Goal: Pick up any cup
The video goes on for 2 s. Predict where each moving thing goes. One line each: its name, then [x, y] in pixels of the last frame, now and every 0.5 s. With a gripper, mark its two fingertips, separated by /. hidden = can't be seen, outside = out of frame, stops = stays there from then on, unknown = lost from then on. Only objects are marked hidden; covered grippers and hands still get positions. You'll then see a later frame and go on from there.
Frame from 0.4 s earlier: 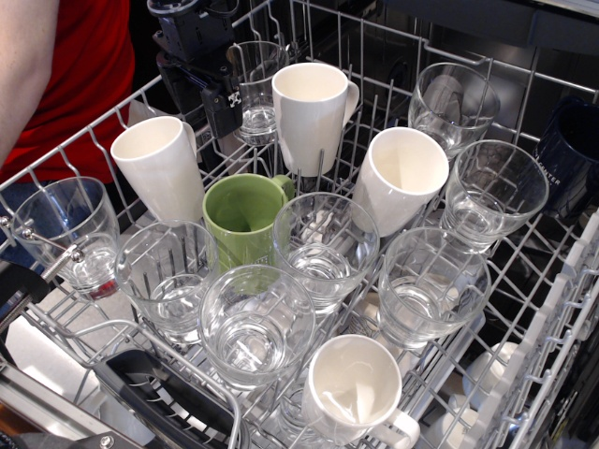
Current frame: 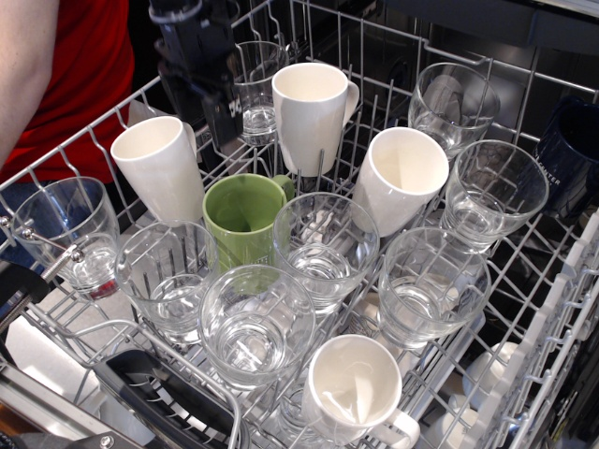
black robot gripper: [226, 143]/[192, 121] [233, 174]/[199, 151] [240, 197]/[208, 173] [241, 203]/[215, 181] [238, 207]/[223, 192]

